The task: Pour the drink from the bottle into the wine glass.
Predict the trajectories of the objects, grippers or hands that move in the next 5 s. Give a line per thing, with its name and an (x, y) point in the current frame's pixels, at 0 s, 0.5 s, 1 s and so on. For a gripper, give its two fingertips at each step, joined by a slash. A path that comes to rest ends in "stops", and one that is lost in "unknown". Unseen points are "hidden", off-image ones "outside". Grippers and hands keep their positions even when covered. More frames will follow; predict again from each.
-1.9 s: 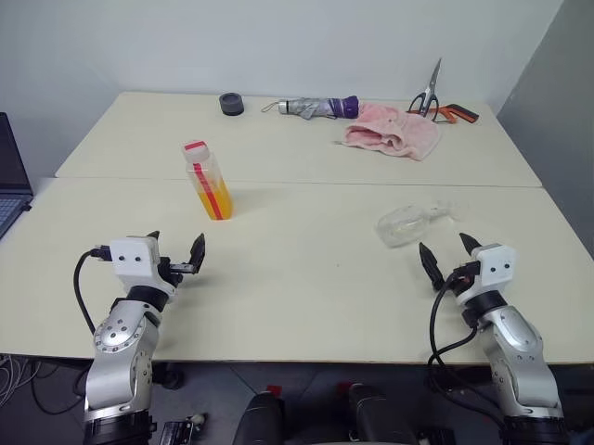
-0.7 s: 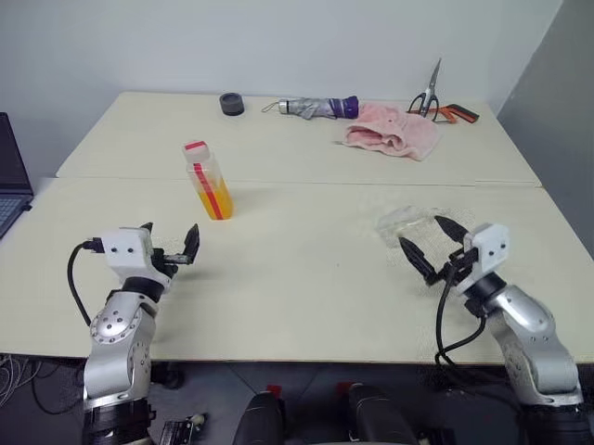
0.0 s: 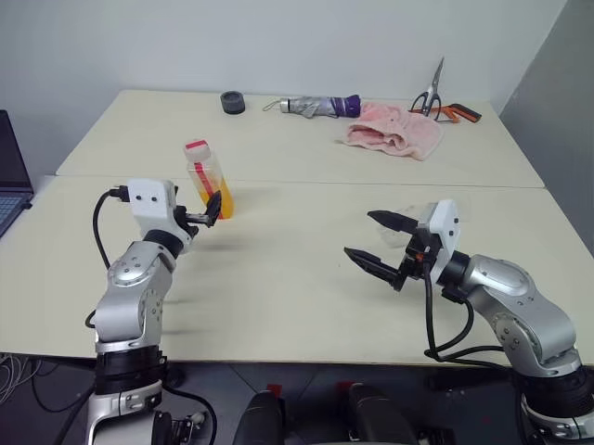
clear bottle of orange drink: (211, 183) (211, 183) (211, 183) (211, 183) (211, 183) (212, 182) (237, 190) (296, 212) (325, 229) (336, 240) (337, 240)
white bottle cap with red stripe: (197, 150) (197, 150) (197, 150) (197, 150) (197, 150) (199, 149) (227, 157) (293, 179) (326, 195) (339, 209) (341, 209)
left gripper: (175, 186)/(219, 190) (184, 174)/(228, 177) (184, 169)/(228, 171) (184, 164)/(228, 165) (184, 159)/(229, 160) (189, 158)/(224, 158) (222, 166)/(248, 170) (296, 186)/(314, 199) (335, 203)/(346, 222) (347, 215)/(353, 237) (347, 214)/(353, 238)
right gripper: (343, 248)/(367, 213) (340, 255)/(360, 218) (332, 252)/(352, 213) (325, 250)/(343, 209) (323, 248)/(340, 207) (323, 248)/(340, 208) (329, 246)/(348, 207) (345, 243)/(367, 206) (343, 232)/(367, 193) (319, 224)/(346, 191) (318, 222)/(345, 188)

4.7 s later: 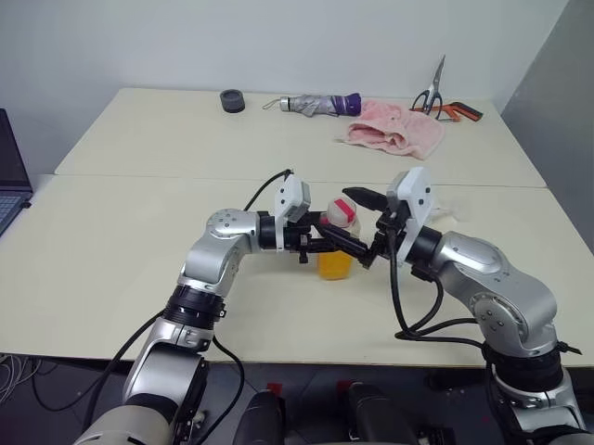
clear bottle of orange drink: (338, 242) (336, 238) (335, 235) (335, 230) (334, 227) (331, 226) (325, 226) (333, 226) (339, 226) stops
white bottle cap with red stripe: (342, 211) (340, 208) (339, 205) (339, 200) (339, 198) (337, 198) (330, 198) (337, 197) (343, 197) stops
left gripper: (348, 217)/(354, 240) (346, 213)/(353, 237) (344, 208)/(352, 233) (344, 204)/(353, 228) (344, 203)/(352, 226) (342, 202)/(350, 226) (336, 203)/(344, 227) (343, 202)/(351, 227) (349, 202)/(356, 227) stops
right gripper: (314, 222)/(342, 190) (320, 221)/(347, 187) (327, 220)/(353, 184) (325, 211)/(357, 181) (316, 200)/(353, 177) (312, 199)/(343, 180) (312, 198)/(331, 182) (316, 199)/(347, 178) (319, 198)/(360, 174) (318, 193)/(351, 175) (324, 202)/(336, 182)

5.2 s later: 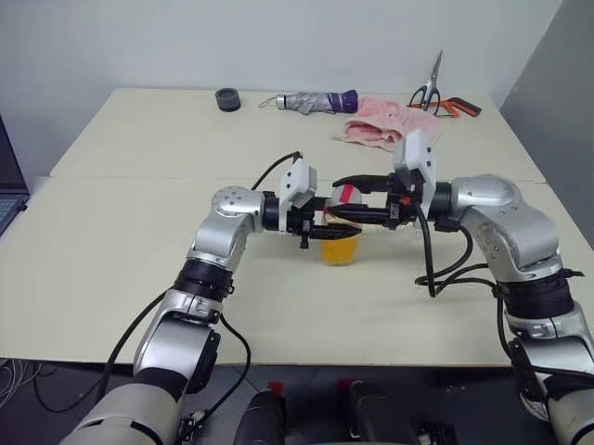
right gripper: (327, 210)/(332, 184) (323, 216)/(345, 177) (324, 194)/(355, 160) (333, 198)/(364, 164) (349, 194)/(380, 163) (357, 194)/(389, 164) (359, 205)/(388, 173) (352, 214)/(379, 181) (344, 212)/(369, 178) (337, 204)/(363, 170) (334, 201)/(360, 167)

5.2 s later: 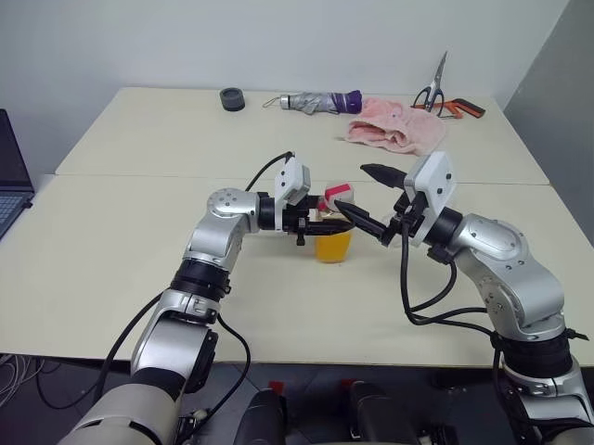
clear bottle of orange drink: (335, 225) (335, 225) (335, 225) (335, 225) (335, 225) (334, 225) (334, 225) (332, 225) (331, 225) (312, 215) (257, 190)
white bottle cap with red stripe: (340, 197) (340, 196) (340, 196) (340, 196) (339, 196) (339, 196) (357, 201) (402, 213) (447, 225) (457, 263) hidden
left gripper: (347, 201)/(355, 225) (347, 201)/(355, 225) (347, 201)/(355, 225) (347, 201)/(355, 225) (347, 201)/(354, 225) (346, 201)/(354, 225) (346, 202)/(353, 226) (344, 203)/(353, 226) (343, 204)/(352, 227) (321, 193)/(333, 214) (258, 167)/(276, 181)
right gripper: (333, 200)/(359, 167) (332, 201)/(358, 168) (330, 199)/(356, 166) (327, 203)/(352, 168) (324, 205)/(348, 170) (323, 205)/(346, 173) (340, 207)/(361, 182) (386, 215)/(406, 198) (432, 223)/(451, 215) (437, 255)/(463, 243) (393, 236)/(423, 209)

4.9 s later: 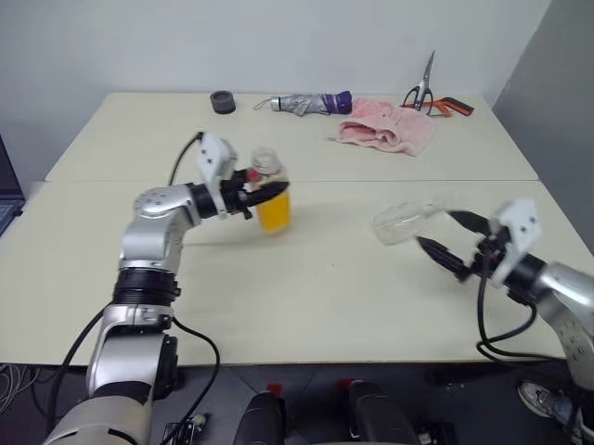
clear bottle of orange drink: (270, 191) (207, 186) (184, 182) (180, 182) (180, 182) (186, 182) (179, 184) (176, 184) (175, 185) (170, 186) (164, 187)
clear wine glass: (415, 219) (423, 222) (420, 222) (420, 222) (420, 222) (423, 222) (419, 221) (418, 221) (411, 217) (378, 200) (344, 182)
left gripper: (273, 168)/(290, 184) (199, 162)/(222, 171) (171, 158)/(197, 164) (164, 173)/(203, 180) (159, 193)/(201, 198) (216, 210)/(254, 226) (281, 227)/(301, 262) (306, 226)/(321, 263) (304, 226)/(320, 262) (284, 222)/(303, 253) (263, 218)/(286, 243)
right gripper: (416, 237)/(447, 212) (301, 233)/(324, 198) (276, 234)/(298, 196) (278, 237)/(298, 200) (288, 244)/(311, 206) (356, 235)/(384, 201) (423, 229)/(448, 191) (437, 230)/(448, 195) (420, 223)/(427, 186) (385, 209)/(392, 186) (350, 196)/(358, 186)

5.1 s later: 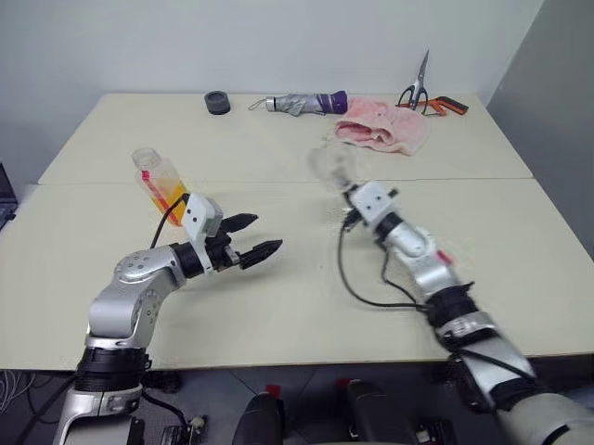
clear bottle of orange drink: (163, 187) (169, 185) (169, 185) (167, 186) (167, 186) (167, 186) (176, 184) (179, 183) (179, 183) (182, 182) (196, 182)
clear wine glass: (338, 179) (310, 181) (299, 186) (294, 188) (294, 188) (294, 188) (300, 188) (303, 188) stops
left gripper: (259, 217)/(283, 241) (244, 203)/(271, 230) (230, 188)/(260, 218) (218, 185)/(248, 216) (211, 187)/(242, 216) (213, 189)/(244, 217) (173, 241)/(209, 250) (144, 219)/(184, 224) (150, 195)/(190, 202) (161, 179)/(199, 188) (181, 172)/(213, 181)
right gripper: (343, 193)/(351, 186) (308, 201)/(316, 195) (295, 206)/(303, 201) (287, 209)/(297, 204) (282, 218)/(299, 208) (278, 232)/(302, 211) (322, 276)/(339, 246) (322, 272)/(338, 230) (322, 272)/(338, 226) (318, 272)/(334, 225) (318, 254)/(337, 207)

